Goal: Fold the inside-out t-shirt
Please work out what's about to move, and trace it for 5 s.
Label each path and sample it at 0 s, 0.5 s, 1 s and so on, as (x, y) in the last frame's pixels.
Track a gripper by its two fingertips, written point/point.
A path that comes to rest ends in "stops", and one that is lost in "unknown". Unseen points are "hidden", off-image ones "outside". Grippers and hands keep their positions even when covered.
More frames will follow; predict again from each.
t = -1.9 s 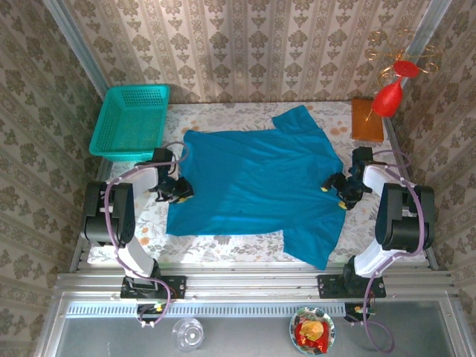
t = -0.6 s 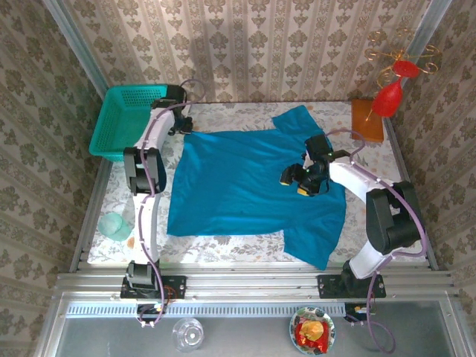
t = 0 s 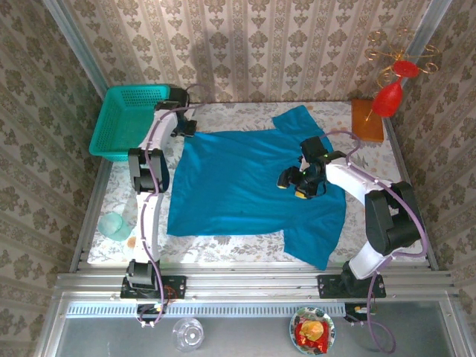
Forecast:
robot's left gripper: (187, 134)/(189, 134) (187, 129)/(188, 129) (182, 125)/(184, 124) (180, 129)/(184, 128) (188, 149)/(190, 148) (177, 149)/(179, 149) (186, 144)/(189, 143) (190, 168)/(194, 167) (188, 185)/(192, 184) (178, 212)/(183, 210) (167, 231)/(175, 228)
robot's right gripper: (281, 187)/(295, 194) (279, 188)/(294, 195) (280, 194)/(295, 201) (288, 189)/(303, 196) (303, 183)/(317, 193) (313, 189)/(328, 199) (314, 225)/(329, 234) (320, 254)/(330, 262) (321, 257)/(328, 265) (324, 257)/(324, 258) (320, 249)/(320, 249)

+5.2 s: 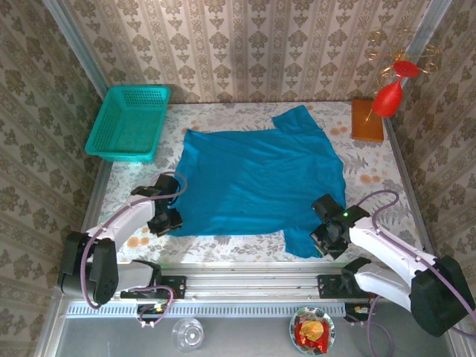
teal blue t-shirt: (260, 184) (260, 184) (261, 184) (261, 184) (261, 182) (260, 174) (260, 170) stops
robot's left gripper: (166, 232)/(174, 229) (164, 238)/(172, 235) (168, 236)/(171, 235) (166, 226)/(167, 225) (164, 216)/(165, 215) (165, 200)/(166, 200) (171, 187)/(172, 187) (173, 184)/(174, 184) (169, 181)/(174, 179) (167, 207)/(173, 204) (169, 207)/(173, 205)
robot's right gripper: (320, 248)/(321, 249) (320, 247)/(321, 248) (323, 246)/(323, 246) (331, 240)/(331, 241) (333, 235)/(334, 236) (328, 199)/(329, 199) (323, 176)/(323, 176) (313, 162)/(314, 163) (317, 164)/(329, 168) (330, 196)/(343, 202) (336, 203)/(346, 210)

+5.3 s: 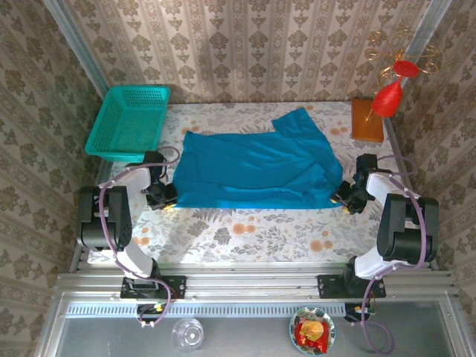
teal blue t-shirt: (260, 167) (260, 167) (260, 177) (261, 184) (262, 186) stops
robot's left gripper: (171, 206)/(173, 205) (170, 203)/(170, 203) (166, 213)/(166, 212) (164, 220)/(167, 218) (182, 200)/(186, 197) (188, 201)/(192, 199) stops
robot's right gripper: (334, 201)/(343, 208) (340, 205)/(341, 206) (345, 214)/(345, 214) (345, 224)/(349, 230) (310, 209)/(319, 217) (299, 215)/(308, 225) (299, 203)/(300, 204) (288, 181)/(297, 188) (302, 196)/(321, 212) (293, 168)/(307, 184) (306, 172)/(321, 186)

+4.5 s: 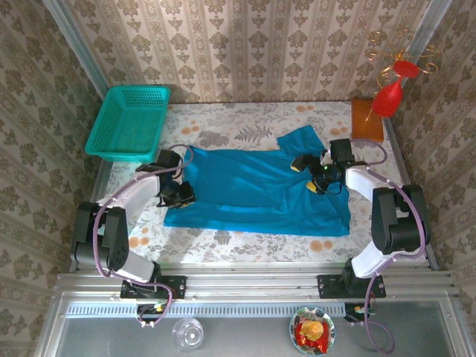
robot's left gripper: (189, 203)/(193, 201) (190, 203)/(193, 201) (182, 210)/(186, 208) (184, 205)/(188, 204) (186, 205)/(190, 203) (186, 205)/(190, 203) (186, 205)/(190, 203) (183, 204)/(187, 202) (178, 212)/(181, 210) (173, 221)/(177, 218) (171, 175)/(176, 173)
robot's right gripper: (293, 168)/(306, 184) (306, 172)/(322, 187) (321, 196)/(338, 211) (299, 184)/(315, 190) (283, 190)/(291, 191) (285, 192)/(286, 192) (277, 190)/(284, 191) (294, 193)/(314, 199) (320, 209)/(339, 225) (322, 212)/(339, 229) (320, 178)/(335, 189)

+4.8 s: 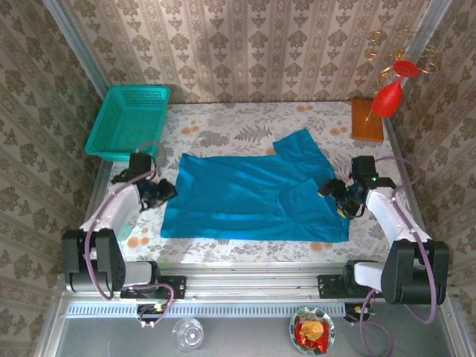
robot's left gripper: (170, 198)/(175, 195) (175, 161)/(181, 161) (180, 154)/(186, 157) (182, 152)/(186, 154) (184, 154)/(185, 154) (186, 157)/(187, 157) (188, 156)/(189, 156) (183, 144)/(184, 143) (179, 143)/(179, 143) (179, 143)/(179, 142) (177, 160)/(177, 160)
robot's right gripper: (321, 195)/(337, 210) (317, 165)/(328, 171) (315, 163)/(326, 168) (314, 161)/(325, 166) (304, 140)/(312, 140) (305, 132)/(312, 131) (306, 132)/(306, 132) (316, 121)/(317, 121) (323, 129)/(323, 129) (329, 132)/(330, 132) (334, 170)/(335, 170)

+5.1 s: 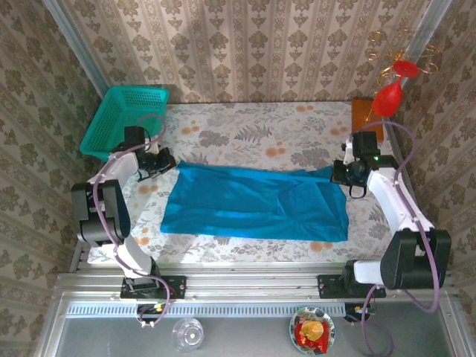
robot's left gripper: (175, 165)/(176, 165) (168, 176)/(169, 175) (169, 180)/(174, 177) (181, 179)/(191, 179) (173, 184)/(183, 186) (163, 181)/(173, 182) (163, 179)/(170, 179) (166, 190)/(172, 188) (171, 194)/(179, 192) (170, 192)/(180, 190) (174, 193)/(174, 193)
robot's right gripper: (336, 176)/(336, 176) (345, 195)/(346, 195) (326, 194)/(335, 197) (306, 193)/(316, 195) (305, 195)/(316, 197) (315, 203)/(324, 208) (316, 198)/(325, 203) (318, 196)/(327, 201) (318, 197)/(328, 202) (319, 197)/(328, 202) (321, 194)/(331, 197)

